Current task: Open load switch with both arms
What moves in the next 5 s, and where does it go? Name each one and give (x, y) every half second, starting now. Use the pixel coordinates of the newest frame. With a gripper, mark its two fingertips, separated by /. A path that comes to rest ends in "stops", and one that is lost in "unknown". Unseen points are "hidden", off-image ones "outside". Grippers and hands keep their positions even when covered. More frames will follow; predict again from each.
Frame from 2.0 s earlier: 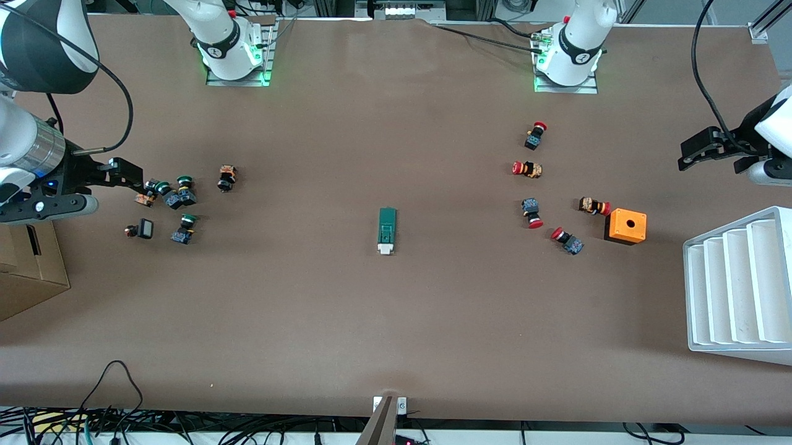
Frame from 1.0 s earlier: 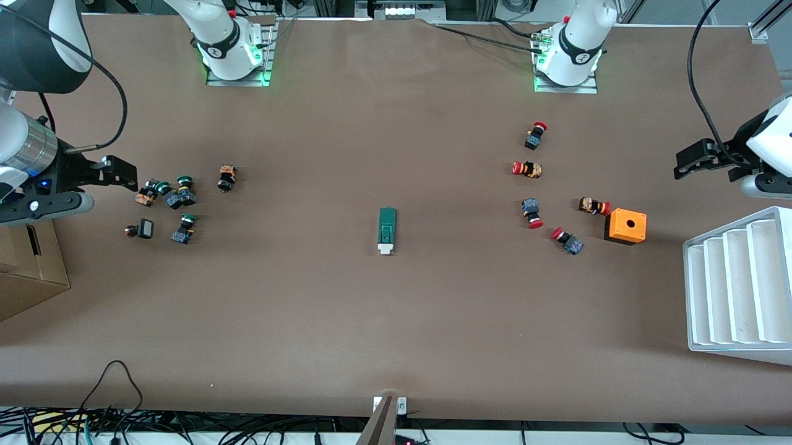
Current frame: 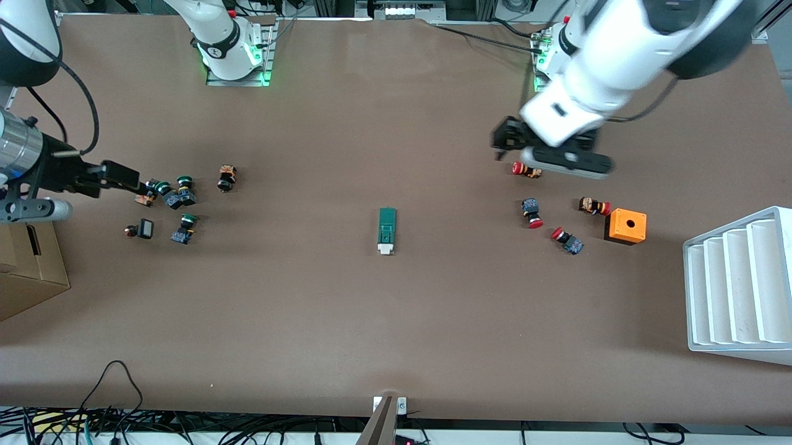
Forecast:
robot's left gripper: (503, 157)/(549, 165) (424, 149)/(466, 154) (389, 154)/(428, 154) (378, 176)/(413, 175) (373, 189)/(406, 190) (378, 202)/(410, 202) (370, 201)/(401, 202) (372, 208)/(403, 210) (369, 212)/(401, 215) (369, 214)/(400, 217) (378, 220)/(396, 221)
robot's right gripper: (99, 193)/(142, 191) (129, 205)/(161, 214) (152, 218)/(172, 244) (192, 239)/(201, 276) (241, 246)/(246, 286) (267, 258)/(270, 297) (312, 251)/(316, 288) (336, 249)/(337, 284) (364, 243)/(365, 272) (373, 243)/(374, 268) (383, 236)/(384, 261)

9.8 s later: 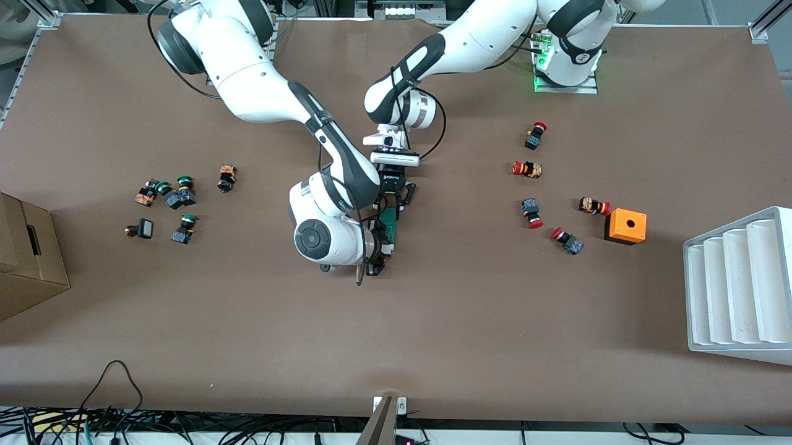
robot's right gripper: (387, 243)/(387, 255) (387, 243)/(387, 254) (388, 242)/(388, 249) (388, 242)/(388, 248) (388, 241)/(388, 246) (388, 238)/(388, 242) (388, 231)/(388, 234) (388, 226)/(388, 229) (388, 223)/(388, 226) (388, 216)/(388, 221) (388, 214)/(389, 219)

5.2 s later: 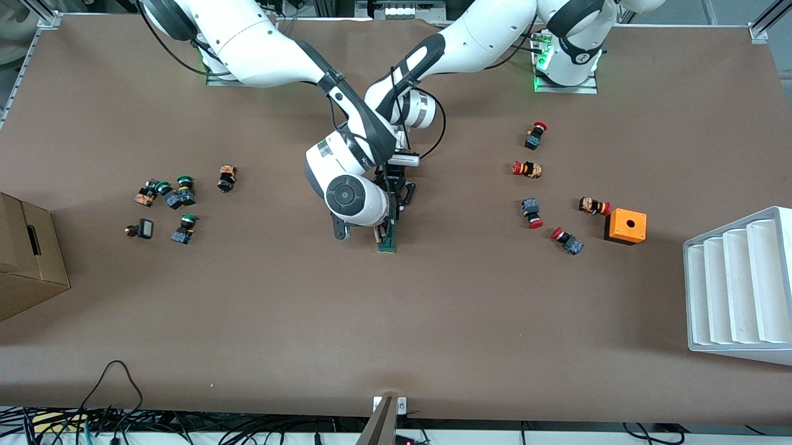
robot's left gripper: (379, 220)/(396, 221) (379, 220)/(396, 221) (379, 220)/(396, 221) (379, 220)/(396, 221) (370, 218)/(401, 220) (368, 217)/(400, 218) (376, 212)/(412, 210) (402, 209)/(439, 207) (453, 201)/(493, 201) (533, 203)/(579, 201) (600, 202)/(649, 202)
robot's right gripper: (388, 212)/(389, 217) (388, 212)/(388, 217) (388, 213)/(389, 218) (378, 203)/(381, 225) (325, 206)/(334, 242) (219, 209)/(244, 238) (123, 185)/(164, 193) (52, 173)/(100, 168) (51, 175)/(100, 170) (46, 179)/(96, 173) (44, 182)/(95, 176)

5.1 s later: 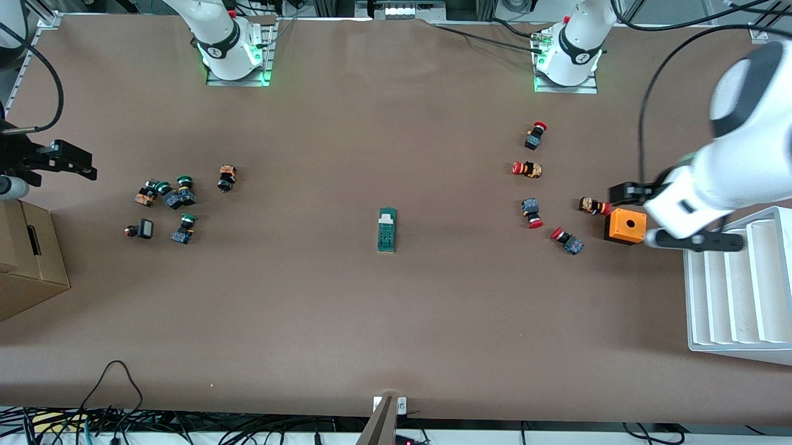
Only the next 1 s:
robot's left gripper: (616, 201)/(666, 203) (709, 179)/(764, 186) (692, 174)/(748, 181)

